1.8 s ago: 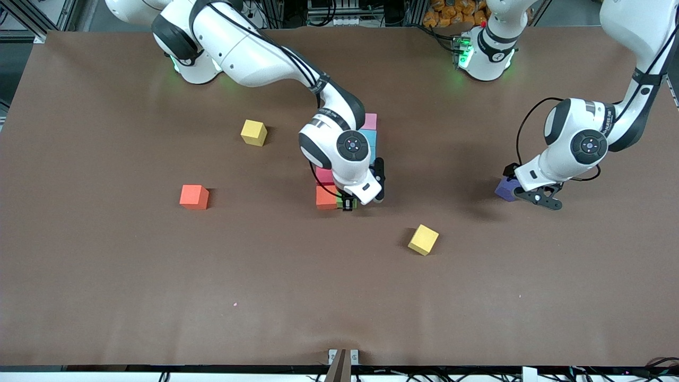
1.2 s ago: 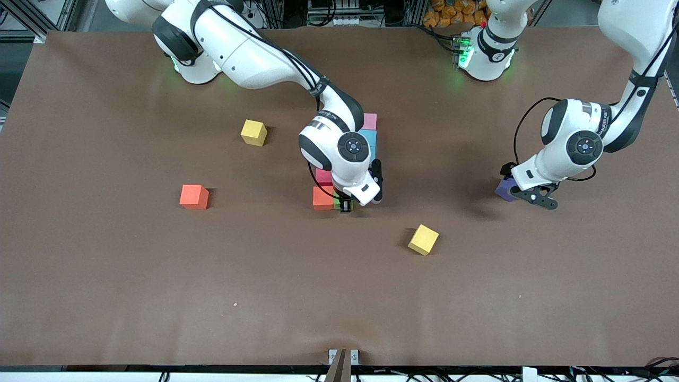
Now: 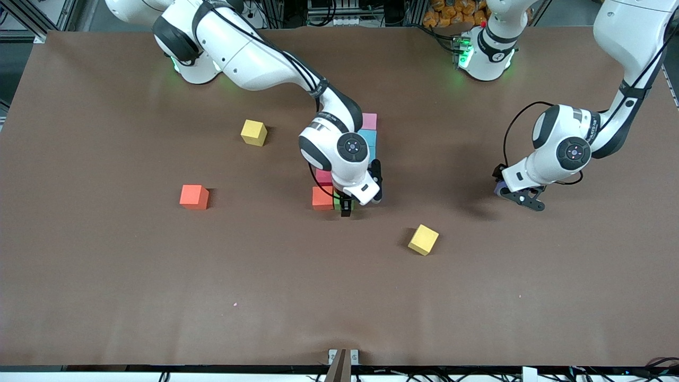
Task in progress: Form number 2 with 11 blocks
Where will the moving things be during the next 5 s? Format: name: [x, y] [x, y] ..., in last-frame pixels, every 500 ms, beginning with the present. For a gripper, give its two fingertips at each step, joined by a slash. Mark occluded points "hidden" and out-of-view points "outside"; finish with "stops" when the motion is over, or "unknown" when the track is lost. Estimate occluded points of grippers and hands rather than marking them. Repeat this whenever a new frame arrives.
purple block: [507, 189] [505, 192] [496, 205] [471, 209] [432, 206] [410, 203] [392, 201] [379, 199] [373, 198] stops
robot's left gripper: [498, 180]/[521, 189] [502, 184]/[520, 191] [492, 195]/[510, 205] [470, 199]/[487, 211] [429, 192]/[443, 207] [407, 197]/[416, 215] [388, 192]/[392, 210] [380, 188]/[381, 205] [373, 188]/[374, 205] [375, 193]/[375, 209] [373, 193]/[372, 210]
robot's right gripper: [344, 211]/[343, 188] [346, 211]/[345, 185] [341, 209]/[341, 182] [288, 242]/[298, 212] [202, 261]/[224, 231] [154, 248]/[181, 223] [136, 213]/[166, 194] [129, 188]/[158, 172] [134, 172]/[167, 159] [111, 179]/[148, 168] [77, 163]/[118, 153]

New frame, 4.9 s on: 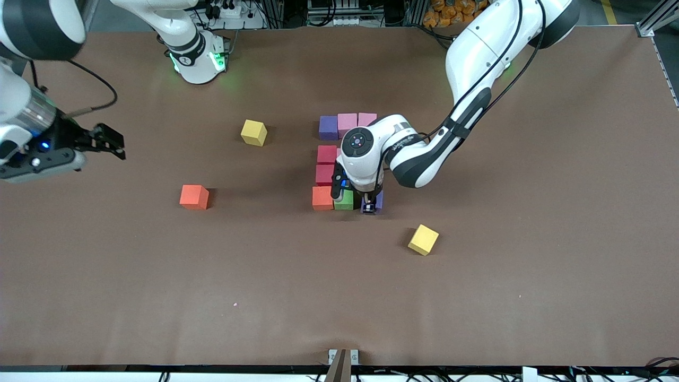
robot's left gripper: [373, 193]/[372, 210] [369, 193]/[370, 210] [365, 189]/[367, 207] [363, 187]/[366, 208] [365, 190]/[373, 217] [403, 196]/[423, 223] [458, 189]/[494, 212] [502, 173]/[548, 183] [529, 154]/[577, 152] [557, 146]/[602, 140] [571, 136]/[616, 128]
robot's right gripper: [83, 168]/[124, 157] [63, 148]/[105, 141] [60, 146]/[105, 143] [49, 149]/[94, 148] [44, 149]/[89, 148] [44, 152]/[87, 151] [46, 154]/[88, 153] [46, 155]/[88, 153] [45, 153]/[87, 152] [38, 149]/[82, 149] [34, 149]/[78, 149]

